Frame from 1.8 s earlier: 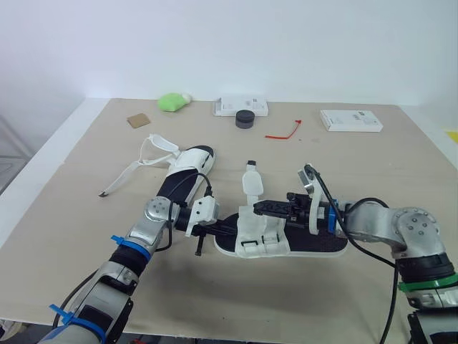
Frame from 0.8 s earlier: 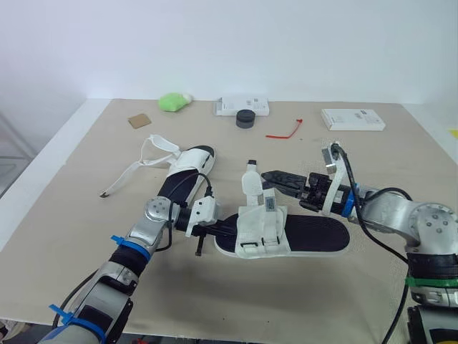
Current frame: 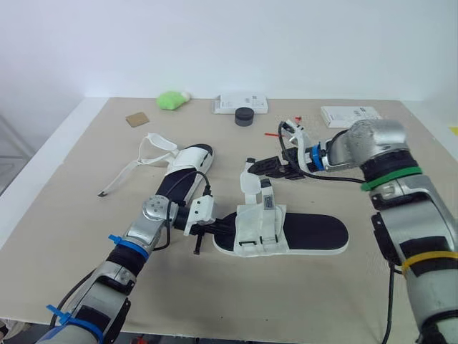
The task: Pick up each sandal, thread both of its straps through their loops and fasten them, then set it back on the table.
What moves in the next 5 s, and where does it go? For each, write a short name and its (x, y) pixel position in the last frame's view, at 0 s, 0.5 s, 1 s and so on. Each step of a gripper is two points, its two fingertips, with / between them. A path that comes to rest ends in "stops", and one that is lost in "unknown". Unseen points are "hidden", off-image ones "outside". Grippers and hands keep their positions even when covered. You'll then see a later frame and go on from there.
right gripper: (250, 166)/(248, 171) (239, 162)/(234, 162) (230, 160)/(224, 158) (228, 165)/(225, 169) (232, 160)/(231, 163) (233, 198)/(231, 201) (239, 223)/(238, 227) (241, 218)/(240, 221) (243, 213)/(245, 227) (276, 201)/(286, 225) (283, 210)/(290, 236)

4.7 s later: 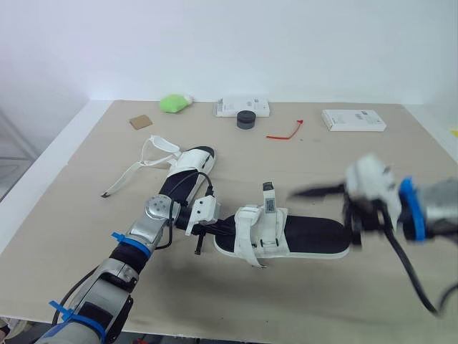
right gripper: (289, 196)/(302, 224) (278, 220)/(282, 245) (268, 244)/(261, 267) (259, 258)/(246, 278) (253, 261)/(250, 264) (241, 238)/(240, 242) (241, 238)/(240, 241) (245, 247)/(244, 251) (246, 244)/(245, 247) (246, 240)/(246, 244) (243, 242)/(243, 246)

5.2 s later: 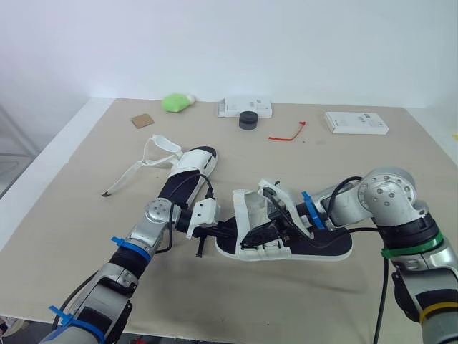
right gripper: (241, 243)/(241, 247) (243, 242)/(243, 246) (245, 250)/(245, 254) (245, 249)/(245, 253) (246, 250)/(246, 253) (245, 244)/(245, 248) (241, 235)/(241, 239) (240, 231)/(240, 235) (242, 237)/(242, 240) (242, 240)/(242, 244) (245, 246)/(244, 253)

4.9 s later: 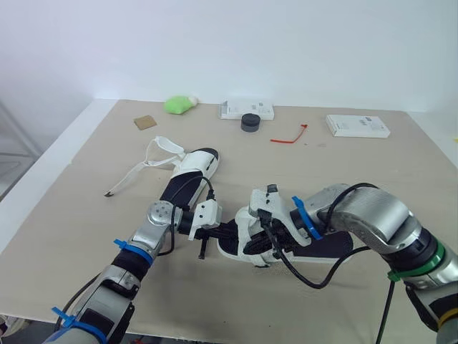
right gripper: (243, 249)/(243, 252) (253, 234)/(247, 256) (272, 260)/(273, 285) (266, 254)/(258, 273) (260, 251)/(249, 267) (251, 260)/(248, 267) (246, 243)/(245, 246) (241, 218)/(241, 221) (243, 211)/(243, 213) (246, 208)/(246, 210) (253, 187)/(253, 189)

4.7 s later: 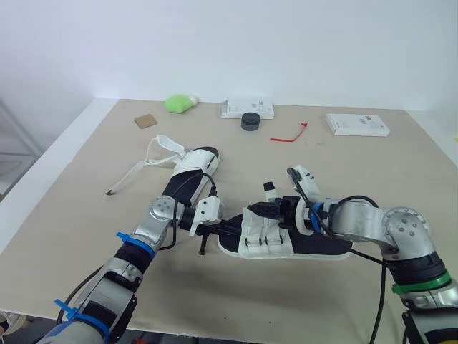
white and black strap sandal: (281, 234) (283, 233) (285, 234) (288, 233) (285, 235) (341, 191) (357, 180) stops
white and black strap sandal: (189, 181) (189, 181) (188, 176) (185, 169) (185, 169) (183, 168) stops
left gripper: (242, 229)/(241, 234) (243, 229)/(242, 233) (243, 227)/(242, 231) (235, 214)/(234, 218) (202, 221)/(201, 224) (198, 214)/(198, 217) (200, 207)/(199, 210) (201, 200)/(200, 203) (194, 185)/(195, 188) (170, 174)/(179, 179) (164, 166)/(189, 176)
right gripper: (248, 206)/(248, 209) (257, 173)/(257, 176) (302, 216)/(293, 237) (302, 224)/(295, 269) (283, 243)/(272, 259) (323, 185)/(315, 190) (334, 166)/(326, 171) (337, 166)/(327, 172) (333, 182)/(323, 191) (290, 185)/(282, 205) (293, 182)/(283, 200)

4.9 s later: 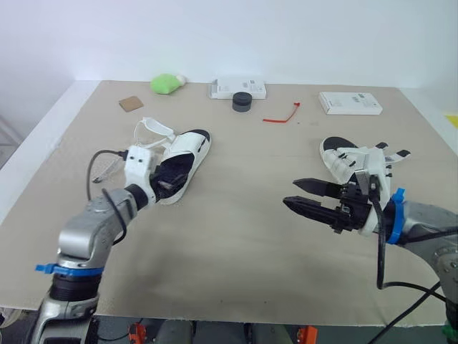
white and black strap sandal: (180, 166) (180, 166) (181, 164) (181, 160) (188, 170) (198, 189) (208, 202) (217, 211) (227, 219) (229, 220) (228, 215)
left gripper: (162, 168)/(186, 178) (175, 158)/(201, 170) (186, 152)/(207, 161) (195, 147)/(206, 152) (203, 162)/(209, 166) (210, 190)/(214, 195) (217, 208)/(220, 213) (224, 219)/(226, 225) (231, 230)/(232, 237) (234, 231)/(235, 238) (234, 227)/(237, 233)
right gripper: (293, 182)/(283, 200) (294, 180)/(282, 198) (295, 174)/(282, 192) (298, 165)/(282, 183) (297, 169)/(283, 186) (295, 181)/(284, 199) (288, 193)/(280, 208) (278, 205)/(273, 216) (268, 217)/(267, 223) (261, 218)/(262, 223) (257, 213)/(258, 218)

